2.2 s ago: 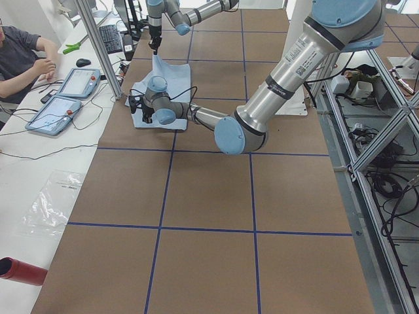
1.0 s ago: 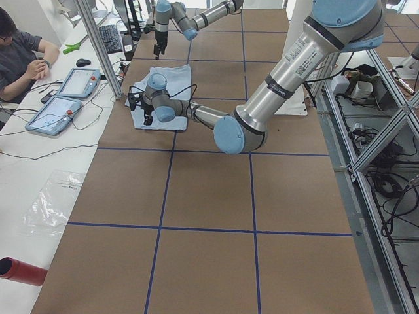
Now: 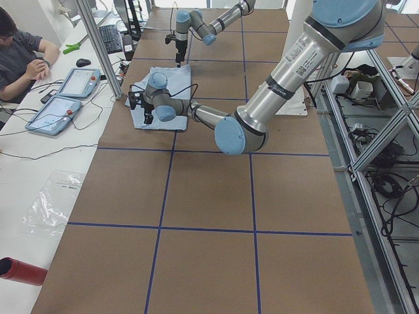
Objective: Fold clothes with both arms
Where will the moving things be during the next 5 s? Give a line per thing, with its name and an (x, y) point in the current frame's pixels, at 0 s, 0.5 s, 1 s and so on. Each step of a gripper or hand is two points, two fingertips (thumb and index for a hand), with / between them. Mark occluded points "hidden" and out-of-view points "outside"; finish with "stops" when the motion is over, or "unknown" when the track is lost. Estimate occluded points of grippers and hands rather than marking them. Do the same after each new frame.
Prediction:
light blue shirt: (162, 97) (163, 96) (164, 95) (169, 93) (192, 85) (215, 78) (222, 76) (224, 76) stops
hand on the left: (43, 61)/(46, 67) (42, 61)/(46, 67) (42, 61)/(45, 67) (42, 61)/(45, 67) (42, 61)/(45, 67) (42, 61)/(46, 67) (42, 61)/(46, 67) (42, 60)/(46, 66) (42, 59)/(46, 65) (26, 61)/(35, 61) outside
hand on the right: (39, 72)/(37, 78) (39, 72)/(37, 79) (39, 72)/(37, 79) (39, 73)/(37, 79) (39, 73)/(37, 79) (39, 73)/(37, 79) (39, 72)/(36, 79) (39, 72)/(36, 79) (39, 72)/(36, 79) (40, 74)/(41, 80) (43, 73)/(46, 79)
robot's left gripper: (146, 123)/(143, 108) (146, 123)/(143, 109) (146, 123)/(143, 109) (147, 122)/(144, 107) (149, 120)/(146, 105) (150, 119)/(147, 104) (155, 114)/(153, 99) (188, 100)/(185, 86) (210, 102)/(206, 90) (211, 105)/(206, 94) (210, 105)/(206, 96)
robot's right gripper: (183, 69)/(186, 64) (185, 70)/(187, 67) (188, 67)/(188, 67) (202, 59)/(202, 59) (231, 54)/(231, 54) (262, 58)/(262, 58) (264, 60)/(262, 59) (240, 52)/(239, 49) (226, 49)/(226, 47) stops

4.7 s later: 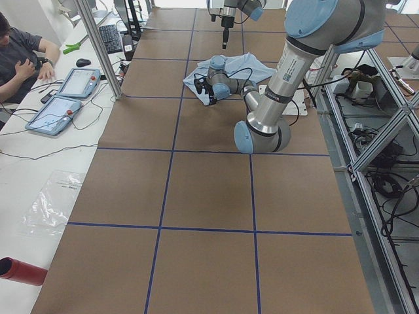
light blue shirt: (226, 76) (226, 76) (226, 76) (224, 76) (214, 82) (205, 87) (199, 90) (197, 90) stops
hand on the right: (40, 75)/(43, 80) (45, 72)/(48, 77) (51, 69)/(54, 74) (56, 66)/(62, 70) stops
robot's left gripper: (210, 105)/(207, 94) (210, 106)/(206, 97) (209, 99)/(208, 99) (200, 100)/(200, 99) (181, 106)/(181, 106) (164, 104)/(163, 104) (155, 101)/(155, 101) (152, 100)/(151, 93) (159, 107)/(158, 92) (174, 101)/(173, 86) (177, 100)/(176, 85)
robot's right gripper: (224, 49)/(224, 47) (224, 49)/(224, 47) (223, 49)/(223, 47) (223, 50)/(223, 47) (221, 51)/(221, 49) (220, 52)/(220, 50) (220, 52)/(220, 50) (218, 54)/(218, 51) (218, 63)/(218, 59) (227, 79)/(225, 71) (232, 85)/(229, 76)

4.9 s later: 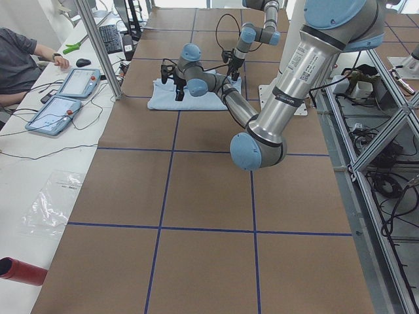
robot's right gripper: (231, 84)/(228, 75) (232, 85)/(228, 76) (232, 85)/(229, 75) (231, 84)/(228, 74) (226, 77)/(223, 67) (223, 65)/(219, 55) (213, 67)/(209, 58) (205, 78)/(202, 68) (207, 82)/(203, 72) (208, 82)/(204, 72) (203, 73)/(200, 63)

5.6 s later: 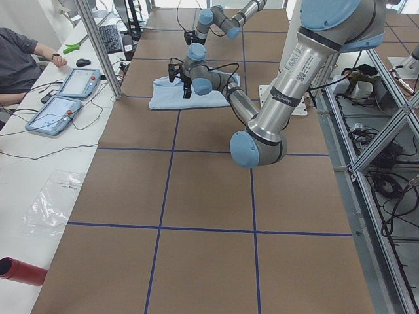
robot's left gripper: (185, 97)/(184, 83) (184, 98)/(183, 83) (184, 97)/(183, 82) (184, 97)/(183, 83) (184, 97)/(183, 82) (184, 96)/(183, 81) (184, 94)/(183, 79) (185, 94)/(184, 79) (210, 94)/(207, 79) (240, 97)/(235, 84) (248, 103)/(243, 91)
robot's right gripper: (197, 61)/(194, 51) (188, 64)/(185, 55) (189, 76)/(184, 67) (190, 83)/(185, 74) (186, 82)/(182, 73) (179, 73)/(176, 64) (172, 59)/(169, 50) (176, 60)/(173, 53) (191, 55)/(189, 49) (200, 51)/(198, 46) (203, 51)/(202, 46)

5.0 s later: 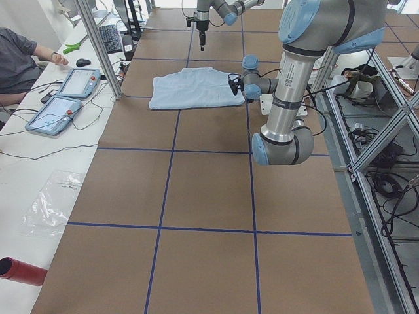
robot's left gripper: (248, 103)/(243, 91) (247, 105)/(242, 95) (245, 105)/(241, 97) (243, 101)/(241, 99) (240, 99)/(240, 99) (241, 101)/(238, 96) (243, 104)/(237, 93) (243, 104)/(237, 93) (242, 104)/(237, 95) (239, 100)/(237, 97) (236, 98)/(236, 98)
robot's right gripper: (203, 51)/(202, 46) (203, 52)/(202, 46) (203, 52)/(202, 46) (203, 52)/(202, 46) (204, 52)/(203, 47) (206, 55)/(206, 50) (206, 55)/(206, 50) (206, 55)/(206, 50) (206, 55)/(206, 50) (206, 55)/(206, 50) (209, 60)/(210, 54)

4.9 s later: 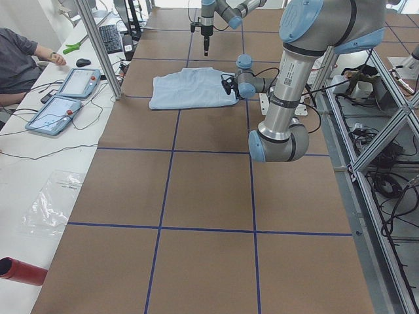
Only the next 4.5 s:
robot's right gripper: (207, 57)/(208, 52) (215, 68)/(219, 63) (224, 77)/(230, 71) (228, 79)/(235, 72) (231, 80)/(238, 73) (233, 81)/(239, 74) (234, 81)/(240, 74) (235, 81)/(238, 77) (235, 80)/(237, 78) (233, 81)/(239, 74)

